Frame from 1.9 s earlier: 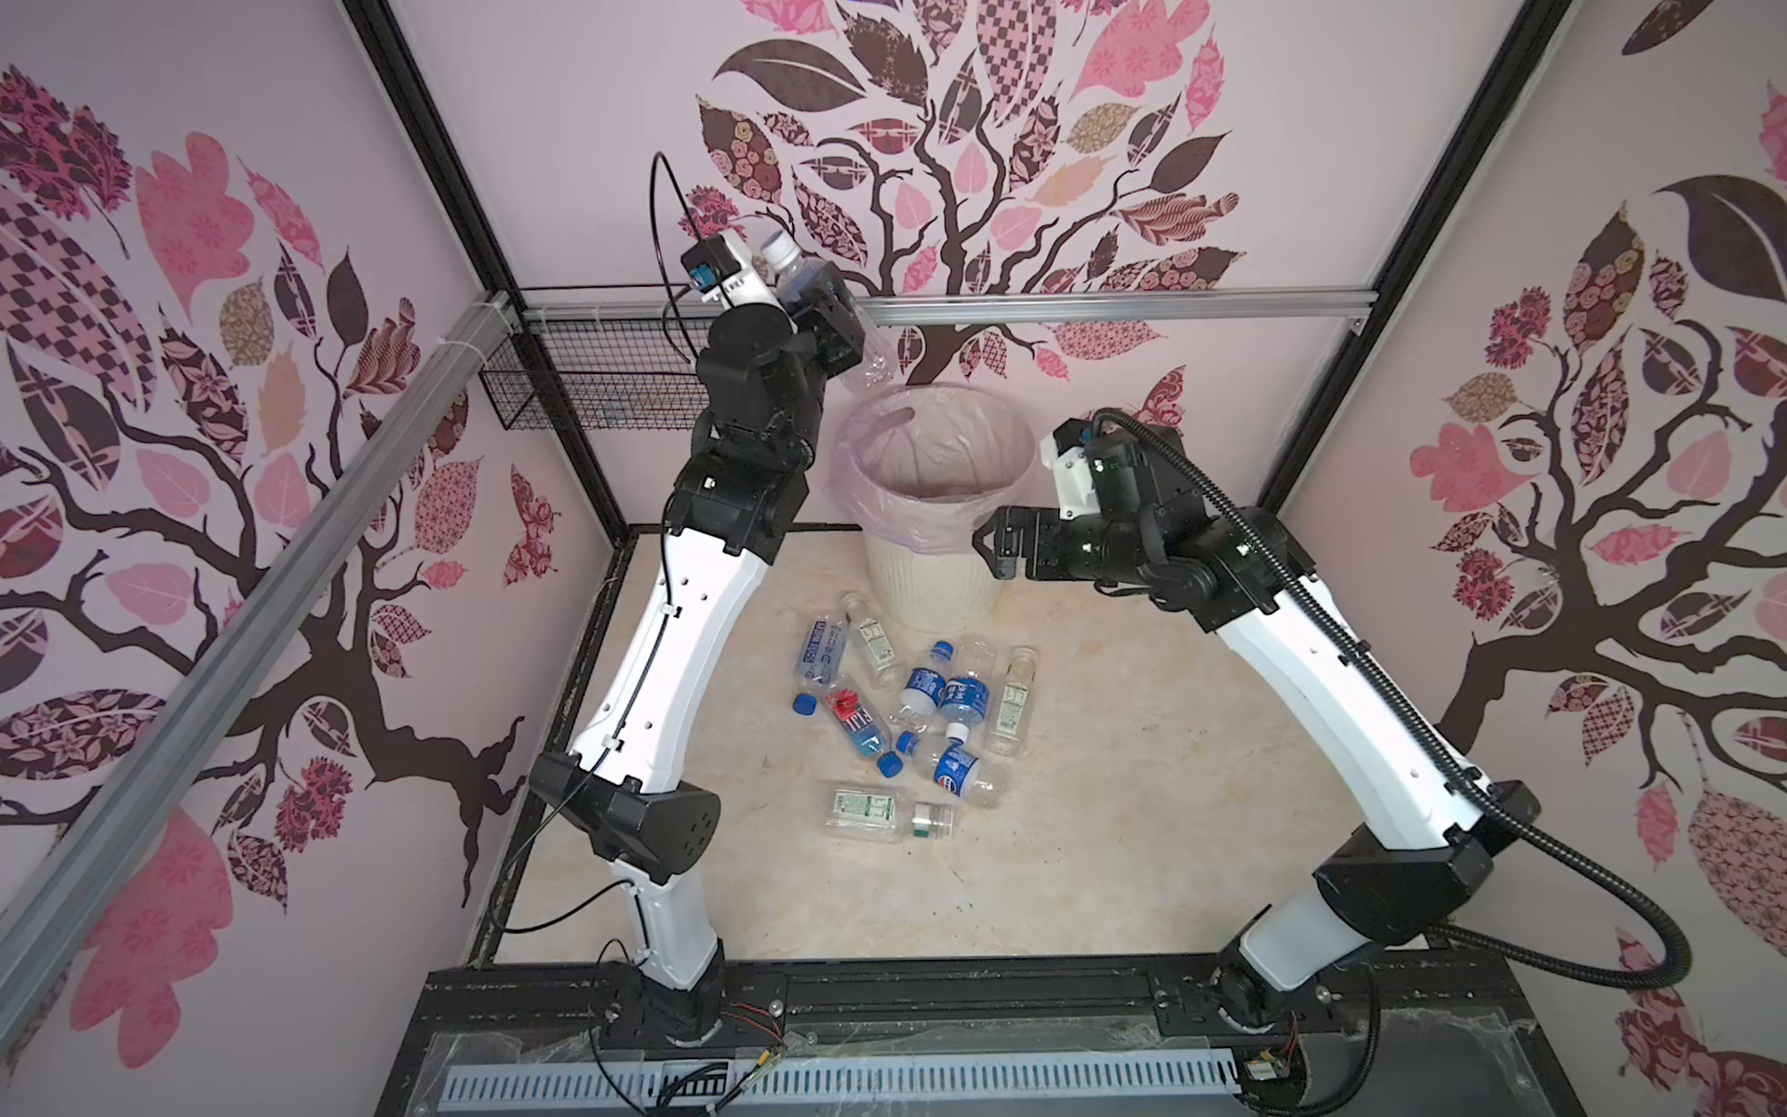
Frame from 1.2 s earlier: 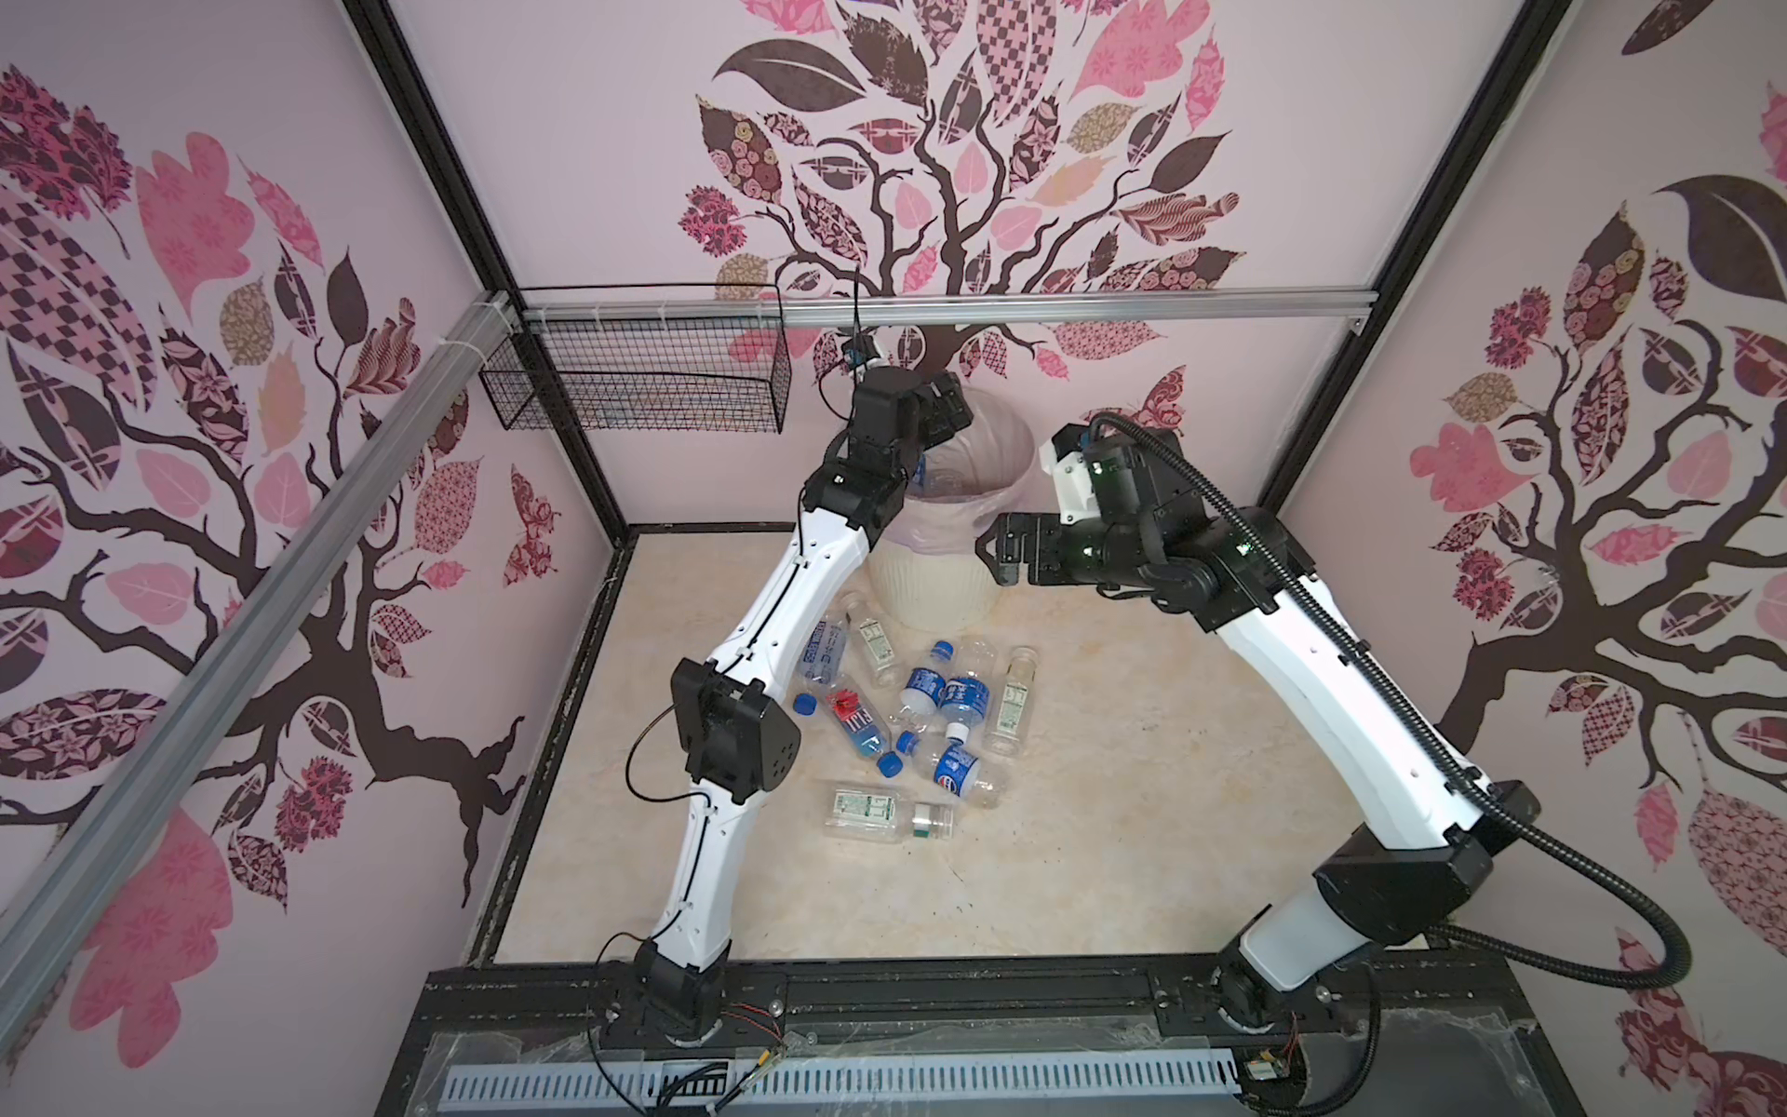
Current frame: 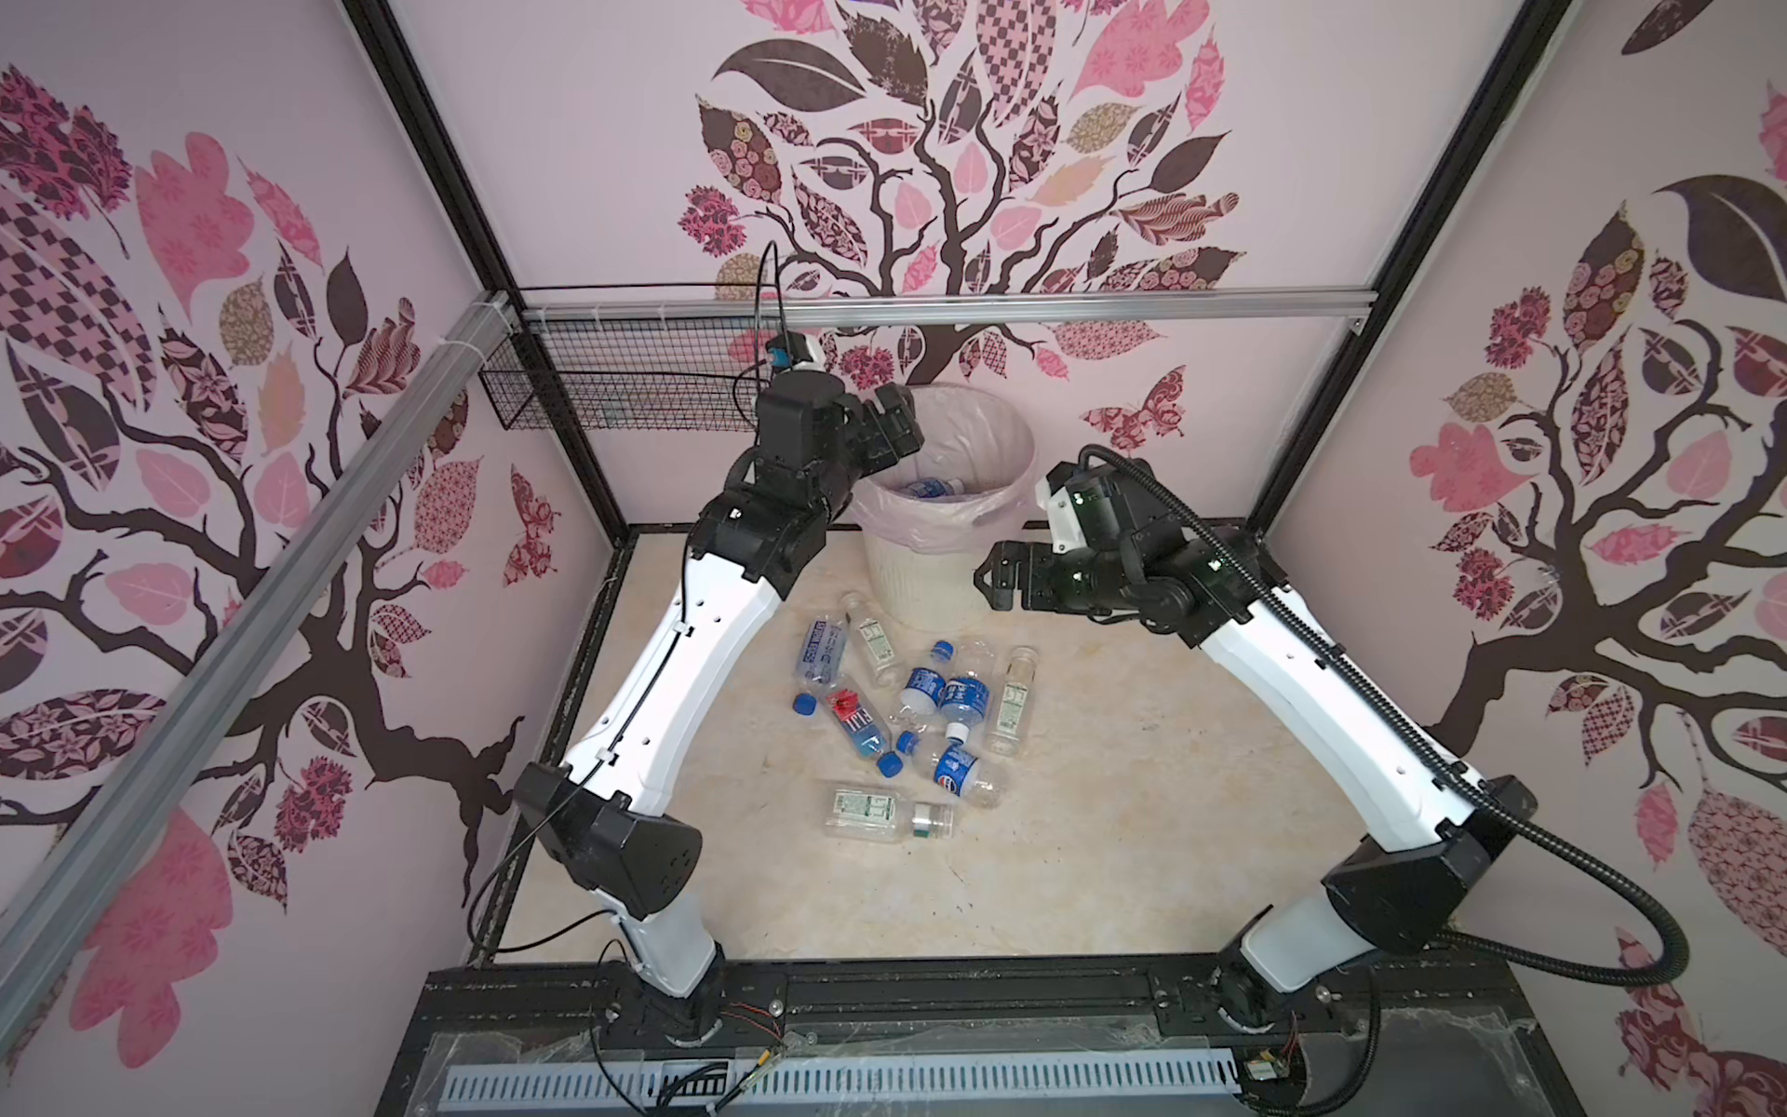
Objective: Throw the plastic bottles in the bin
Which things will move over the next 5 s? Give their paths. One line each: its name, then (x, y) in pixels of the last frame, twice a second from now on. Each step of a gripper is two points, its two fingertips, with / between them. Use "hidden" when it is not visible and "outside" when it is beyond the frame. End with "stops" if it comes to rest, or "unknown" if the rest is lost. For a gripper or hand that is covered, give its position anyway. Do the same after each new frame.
clear bottle with blue cap: (818, 656) (818, 656) (818, 656) (818, 656) (819, 656) (819, 653) (810, 648) (825, 632) (871, 623) (909, 631) (930, 635)
robot's left gripper: (835, 425)/(905, 394) (778, 538)/(843, 505) (780, 624)/(839, 596) (781, 659)/(841, 643) (792, 668)/(837, 662) (797, 667)/(832, 662) (794, 664)/(826, 655) (814, 647)/(843, 634) (857, 641)/(886, 629) (893, 645)/(923, 635) (908, 656)/(938, 645)
robot's right gripper: (974, 579)/(1044, 585) (968, 590)/(1036, 594) (935, 611)/(1002, 610) (909, 615)/(977, 611) (908, 620)/(977, 613) (925, 605)/(992, 601) (926, 579)/(994, 581) (915, 575)/(980, 581) (904, 564)/(968, 574) (909, 588)/(969, 600) (910, 598)/(959, 612)

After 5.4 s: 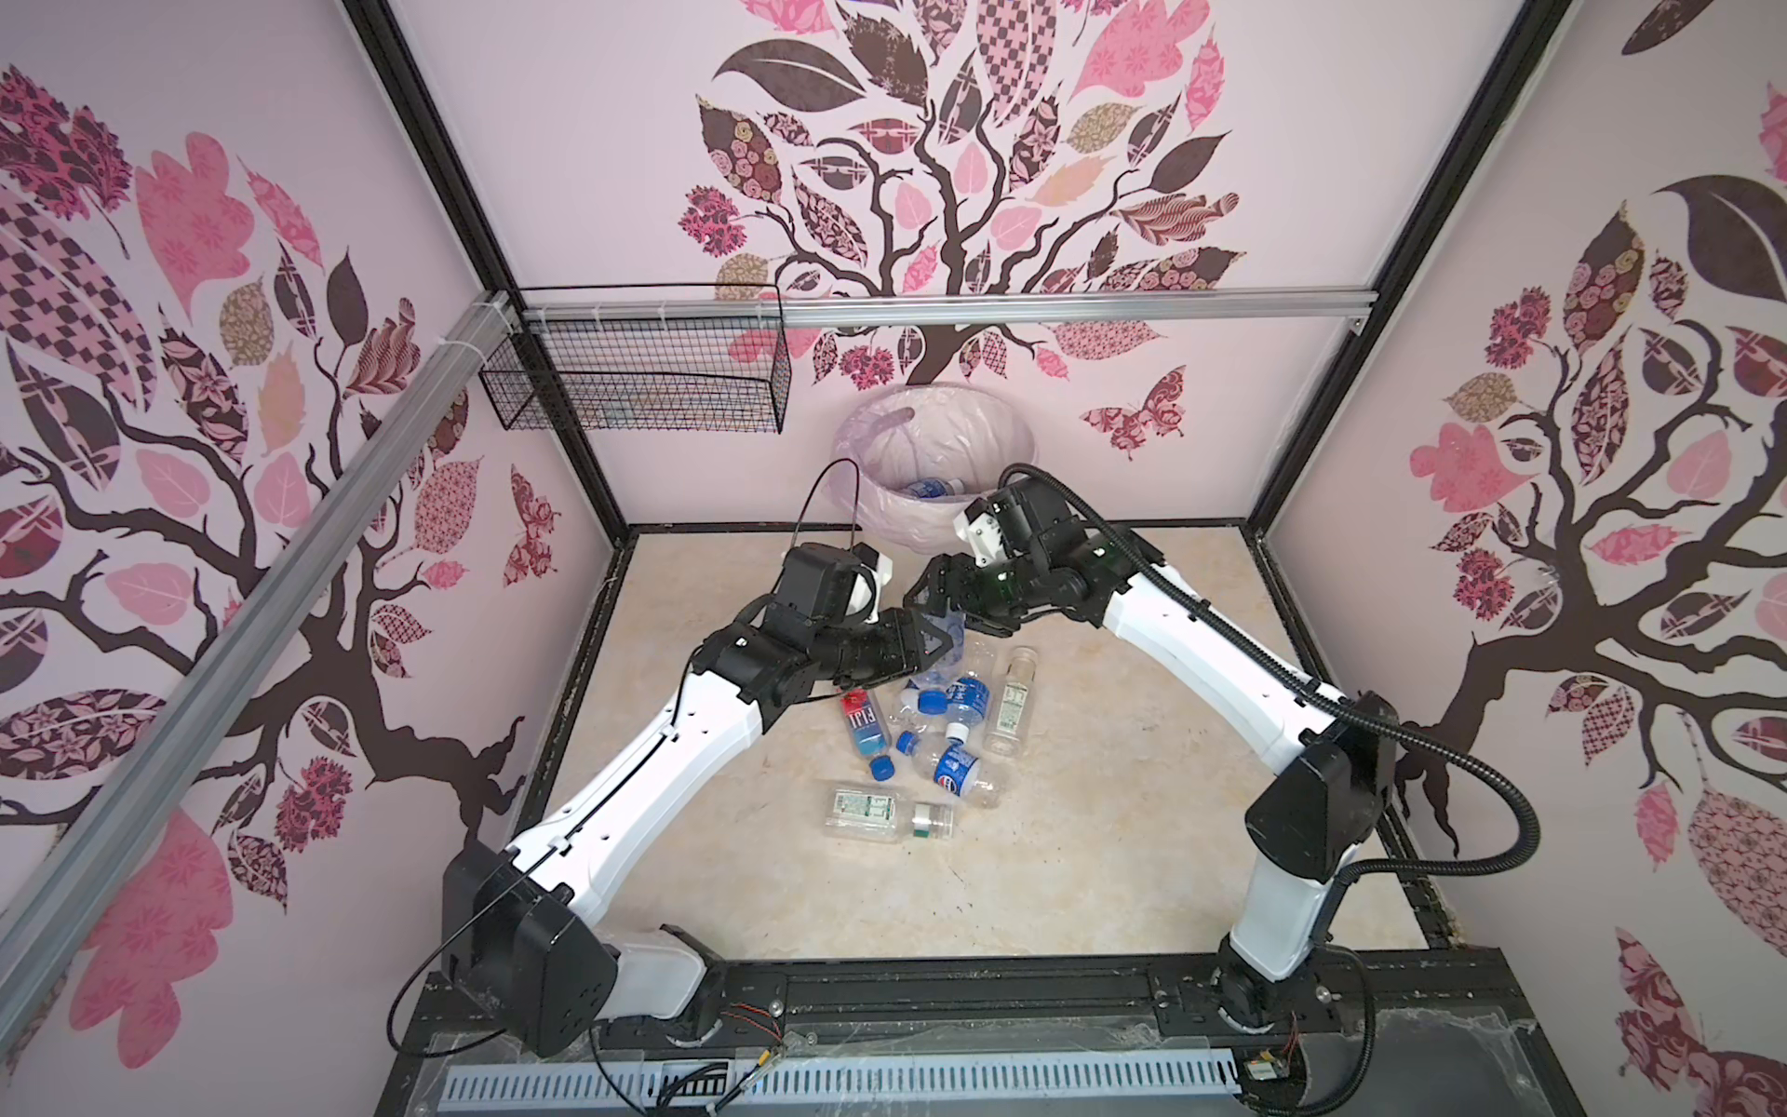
clear bottle with blue cap: (938, 637) (956, 623) (996, 566) (1022, 448) (1097, 268) (982, 410) (943, 463) stops
robot's left gripper: (920, 654)/(950, 644) (923, 649)/(959, 638) (896, 641)/(955, 624) (908, 559)/(976, 537) (894, 507)/(964, 479) (863, 507)/(926, 470) (868, 512)/(929, 474) (850, 542)/(913, 502) (835, 585)/(900, 547) (849, 627)/(907, 587) (861, 663)/(916, 624)
robot's right gripper: (906, 602)/(950, 618) (919, 595)/(950, 608) (981, 539)/(1011, 551) (1022, 398)/(1060, 407) (1091, 210)/(1138, 222) (991, 282)/(1044, 302) (972, 332)/(1035, 354) (1006, 310)/(1074, 336) (1017, 405)/(1087, 427) (1035, 550)/(1104, 568) (1023, 659)/(1092, 673)

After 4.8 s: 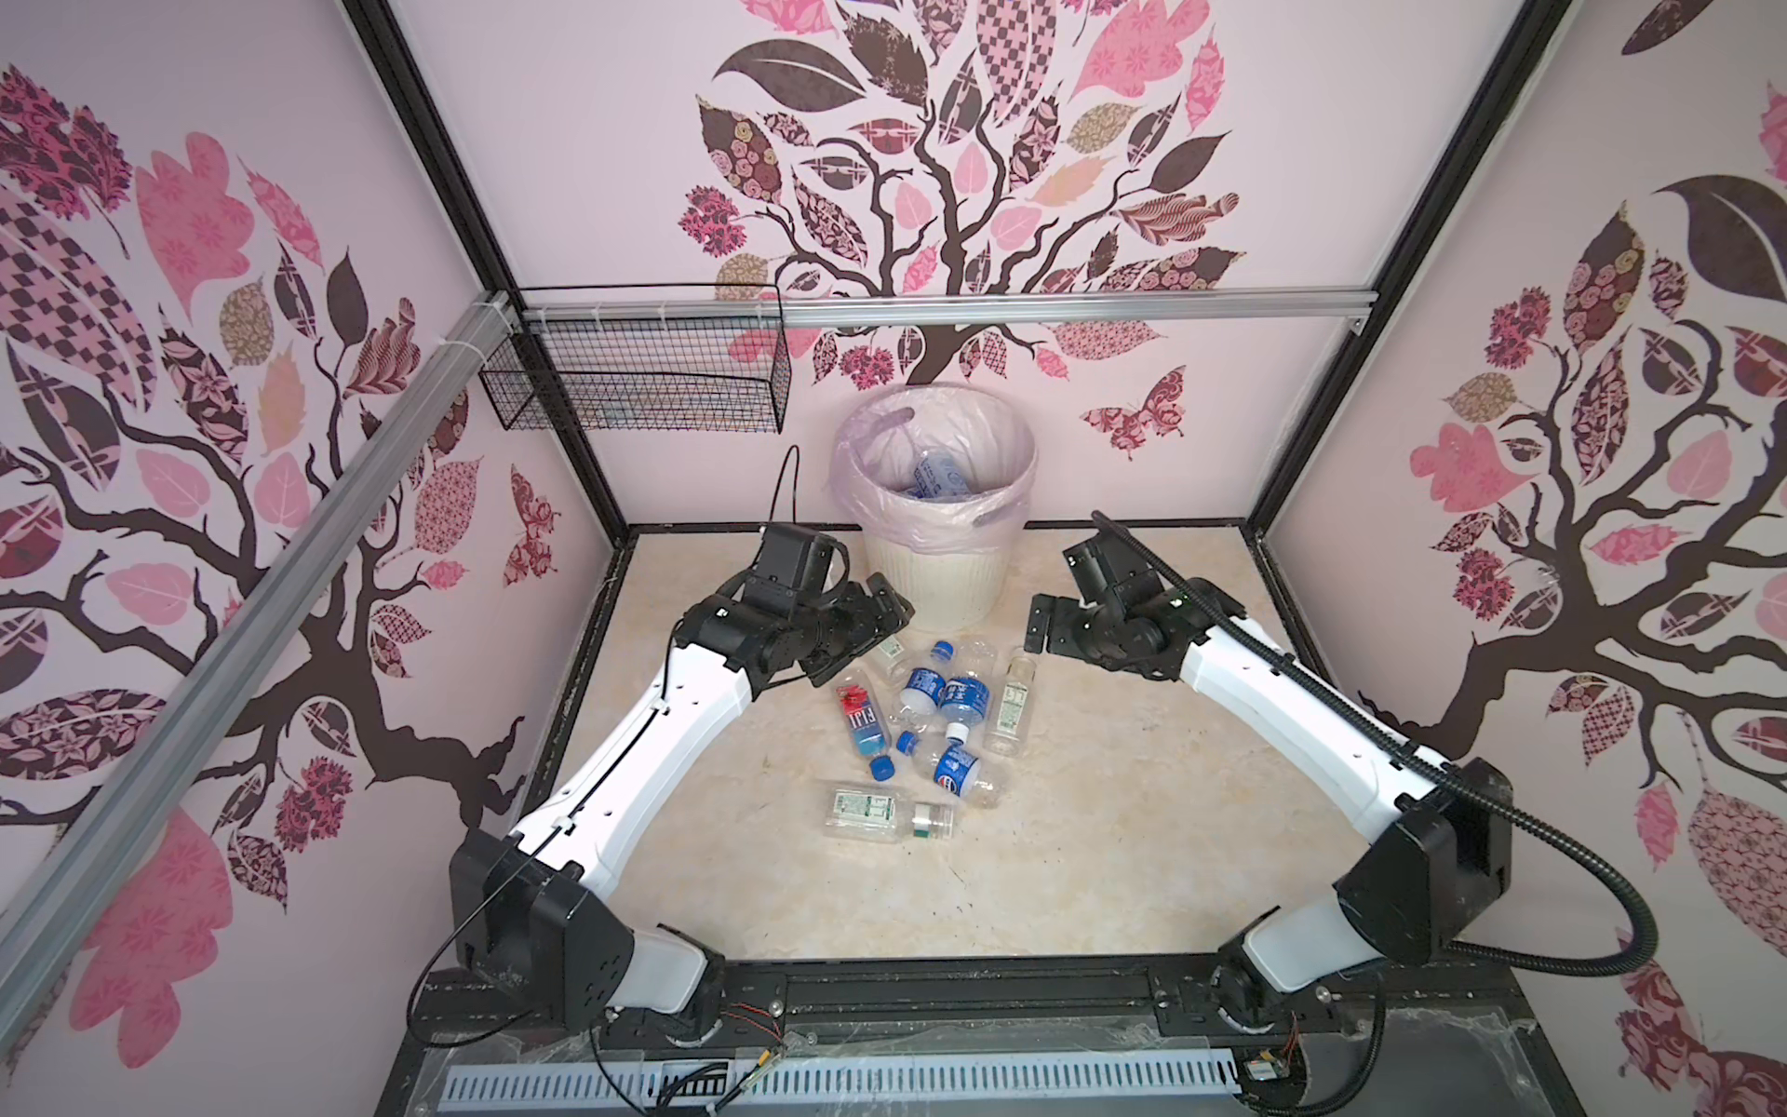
clear bottle with pale green label: (1014, 698) (1014, 698) (1014, 698) (1014, 698) (1016, 698) (1019, 698) (1022, 645) (994, 626) (966, 637) (951, 640) (931, 633)
robot's left gripper: (856, 651)/(911, 611) (864, 670)/(921, 632) (868, 687)/(926, 651) (866, 690)/(926, 659) (870, 675)/(930, 645) (872, 677)/(931, 646) (882, 668)/(939, 634) (907, 630)/(954, 593) (915, 613)/(951, 583) (919, 599)/(941, 582) (897, 586)/(917, 570)
robot's right gripper: (1031, 628)/(1101, 643) (1008, 675)/(1075, 689) (994, 719)/(1054, 729) (989, 726)/(1041, 730) (1004, 732)/(1043, 730) (1011, 735)/(1048, 733) (1006, 695)/(1043, 694) (983, 684)/(1017, 679) (956, 686)/(987, 679) (943, 694)/(972, 685) (936, 669)/(981, 656)

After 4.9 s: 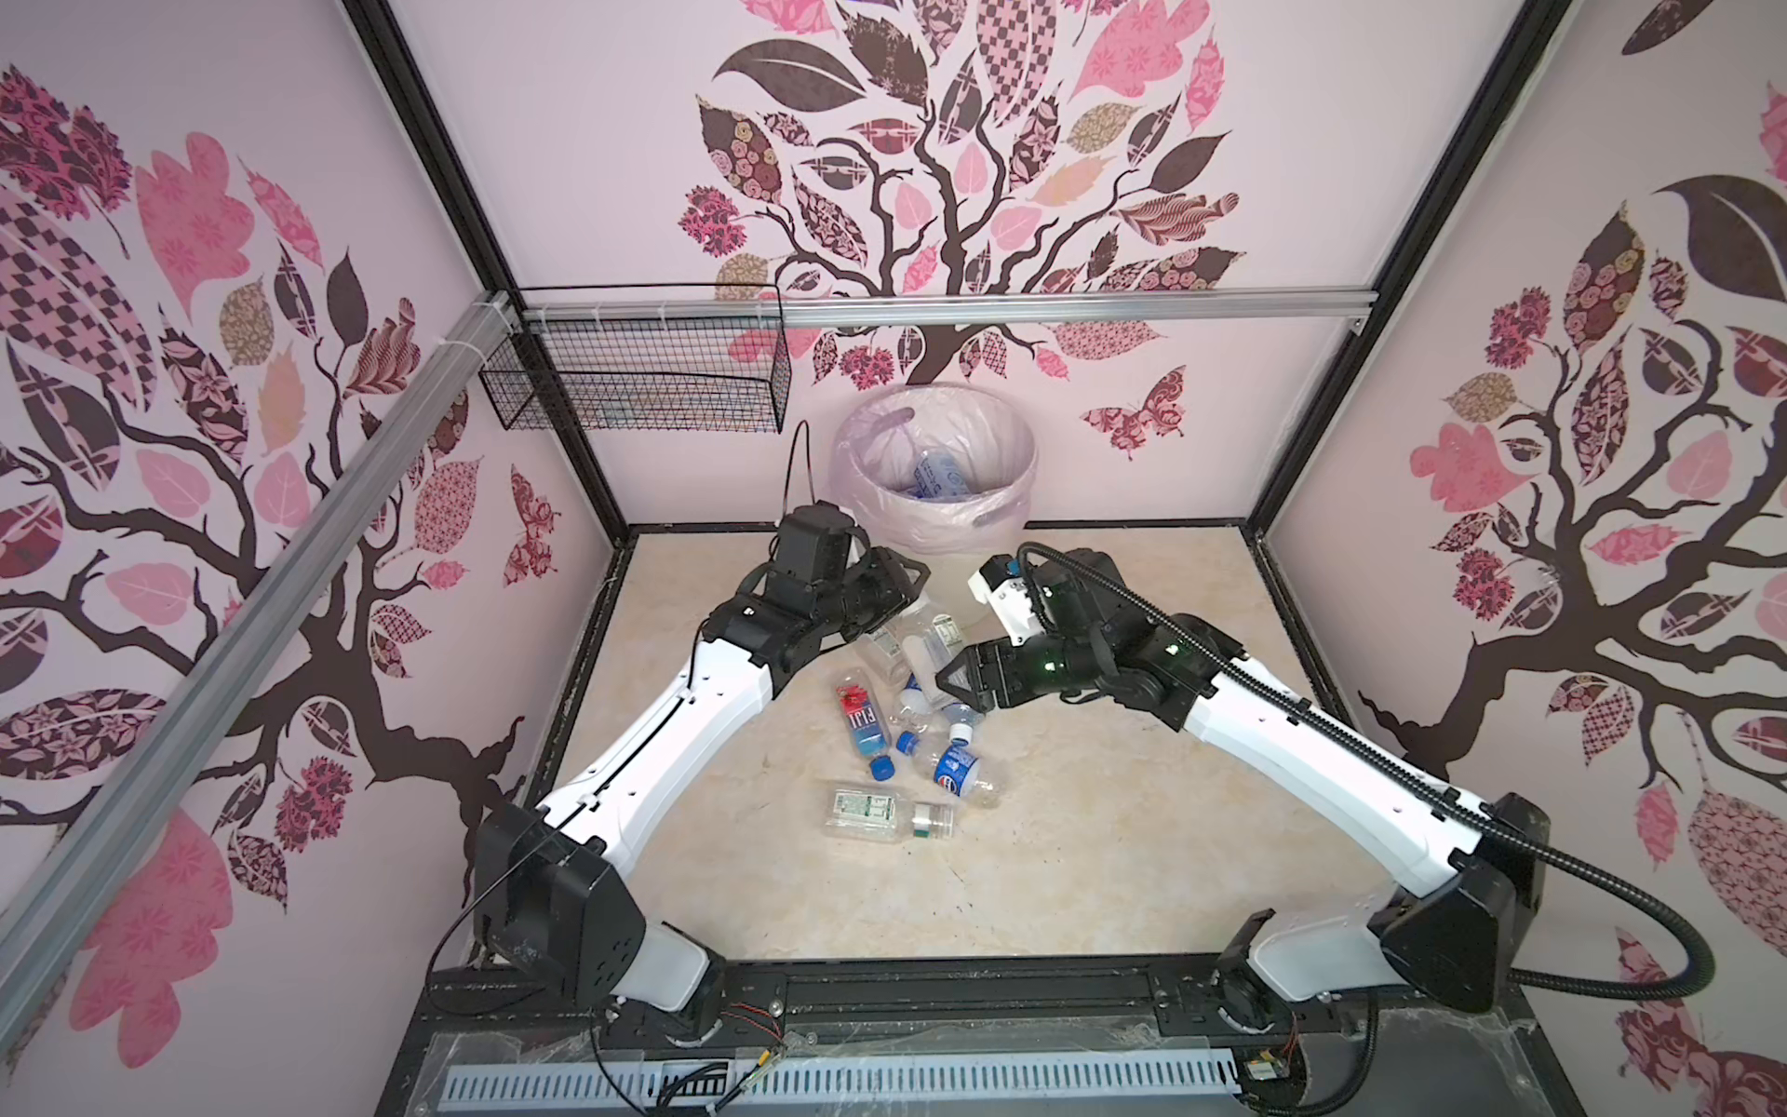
clear bottle with pale green label: (938, 642) (902, 595) (893, 461) (912, 453) (927, 447) hidden (921, 469) stops
robot's left gripper: (905, 589)/(926, 573) (853, 532)/(873, 514) (824, 401)/(849, 384) (785, 247)/(818, 231) (866, 364)/(928, 337) (903, 355)/(972, 332) (884, 367)/(956, 344) (841, 460)/(916, 446) (810, 591)/(882, 580) (791, 665)/(861, 651) (789, 689)/(860, 682)
robot's right gripper: (938, 681)/(976, 669) (938, 606)/(1002, 593) (937, 538)/(1012, 535) (952, 515)/(1030, 516) (981, 525)/(1056, 530) (990, 546)/(1063, 552) (990, 571)/(1061, 578) (995, 660)/(1064, 666) (965, 700)/(1028, 713) (941, 710)/(1000, 730) (935, 701)/(979, 715)

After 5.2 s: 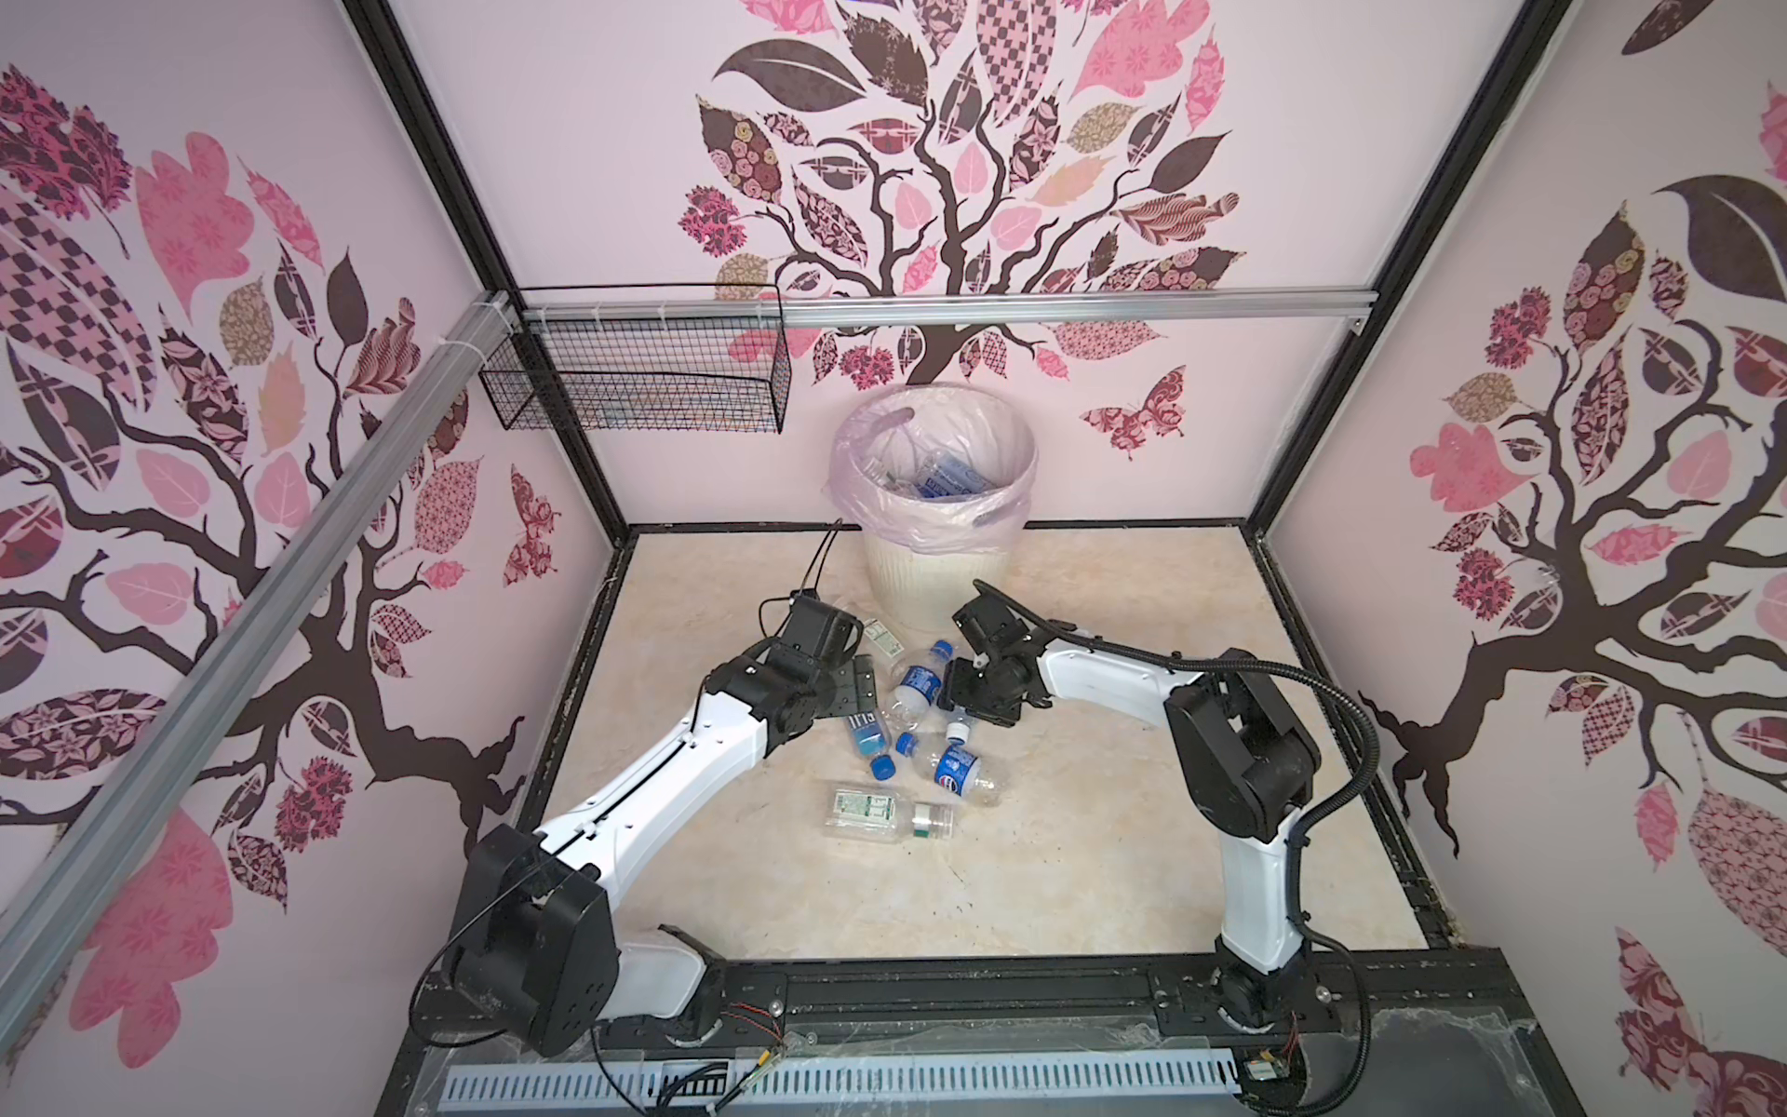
blue-label bottle with white cap: (966, 693) (989, 699) (1002, 683) (1002, 660) (973, 653) (944, 645) (941, 645) (935, 647) (929, 648) (909, 613) (882, 514)
robot's left gripper: (795, 688)/(865, 681) (807, 693)/(876, 686) (838, 680)/(903, 663) (885, 636)/(945, 613) (904, 627)/(958, 599) (904, 617)/(947, 590) (906, 616)/(947, 589) (911, 615)/(951, 587) (919, 617)/(950, 595) (889, 603)/(915, 582) (846, 480)/(876, 458)
robot's right gripper: (940, 703)/(978, 714) (962, 707)/(999, 718) (986, 706)/(1025, 714) (979, 660)/(1018, 668) (936, 666)/(974, 667) (925, 662)/(961, 661) (921, 662)/(957, 663) (918, 663)/(953, 664) (913, 664)/(947, 665) (906, 645)/(957, 644) (934, 564)/(999, 570)

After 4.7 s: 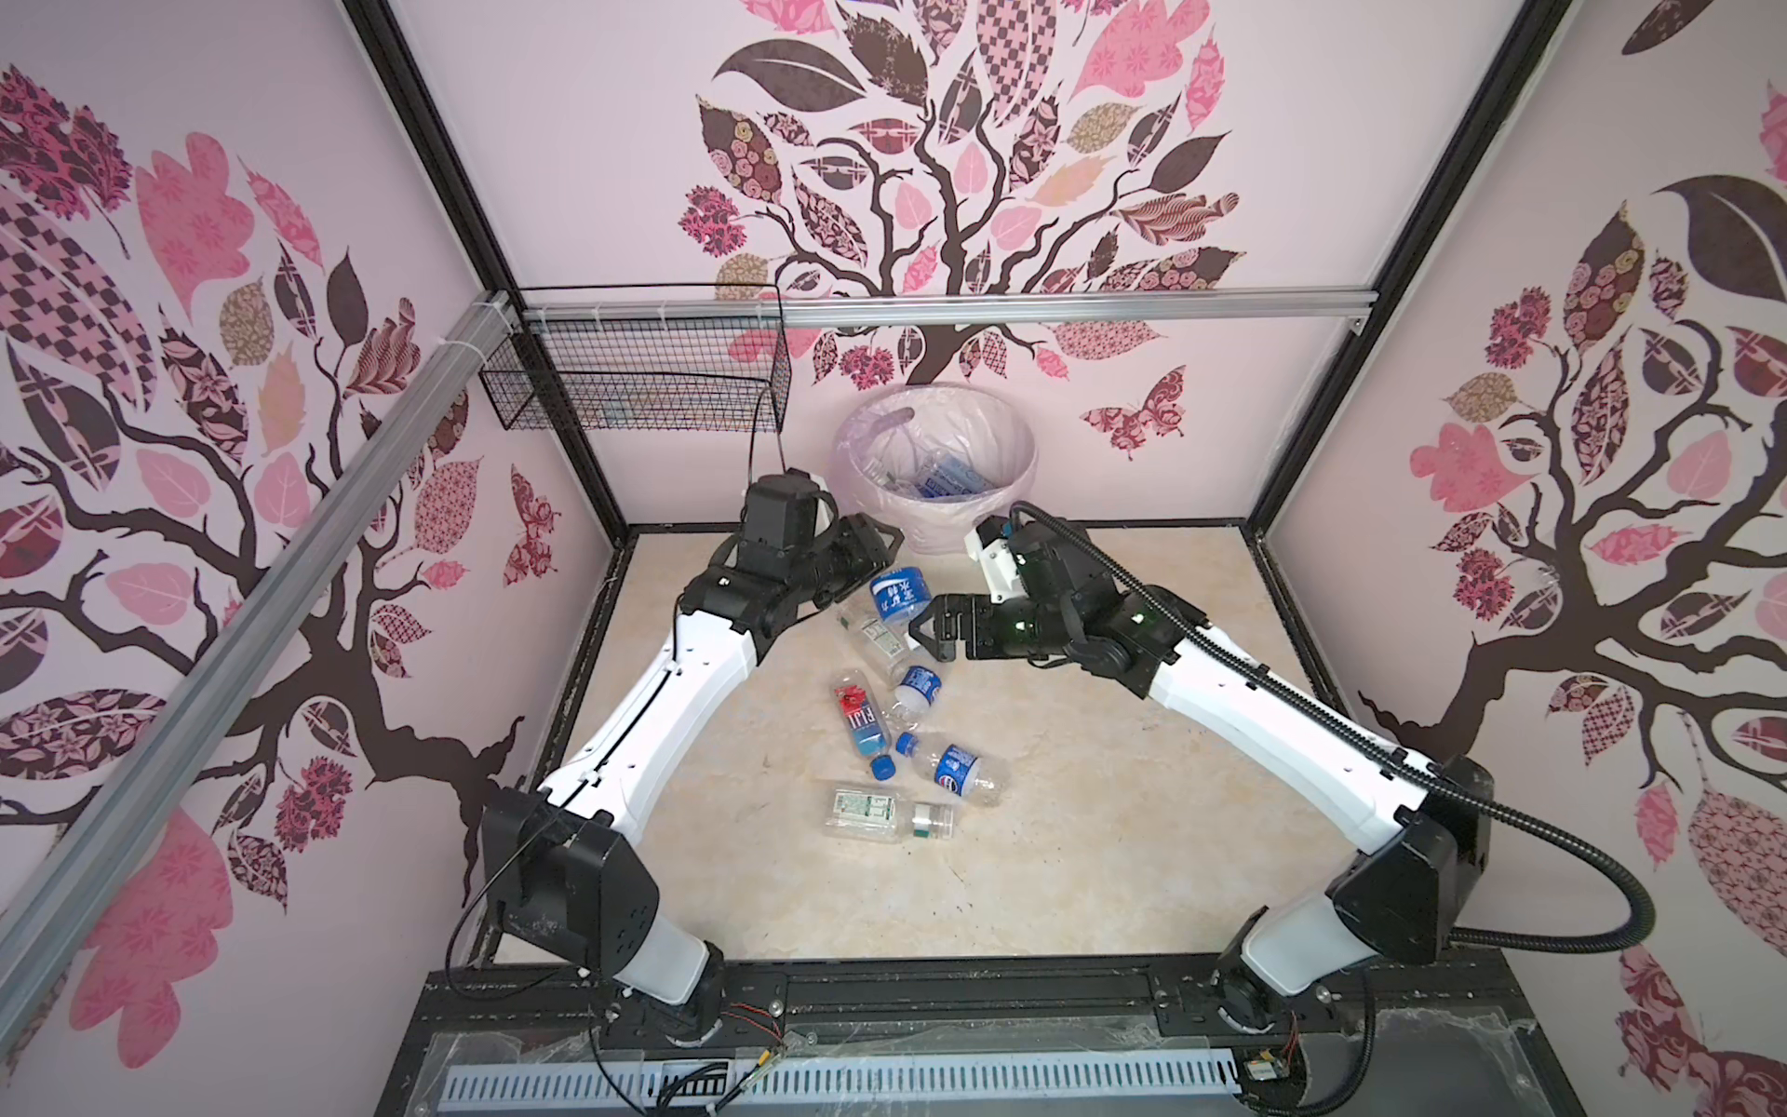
blue-label bottle with white cap: (896, 589) (876, 461) (862, 353) (852, 279) (921, 435) (938, 468) stops
robot's left gripper: (872, 557)/(900, 536) (834, 444)/(865, 422) (808, 289)/(845, 268) (800, 255)/(843, 229) (869, 348)/(930, 317) (857, 360)/(919, 328) (813, 419)/(877, 388) (783, 560)/(841, 523) (793, 705)/(847, 658) (821, 805)/(862, 739) (832, 830)/(865, 767)
robot's right gripper: (909, 630)/(969, 629) (963, 507)/(1030, 522) (954, 468)/(1022, 486) (972, 495)/(1040, 513) (977, 496)/(1043, 517) (978, 516)/(1043, 538) (987, 535)/(1052, 555) (970, 580)/(1043, 582) (973, 644)/(1046, 635) stops

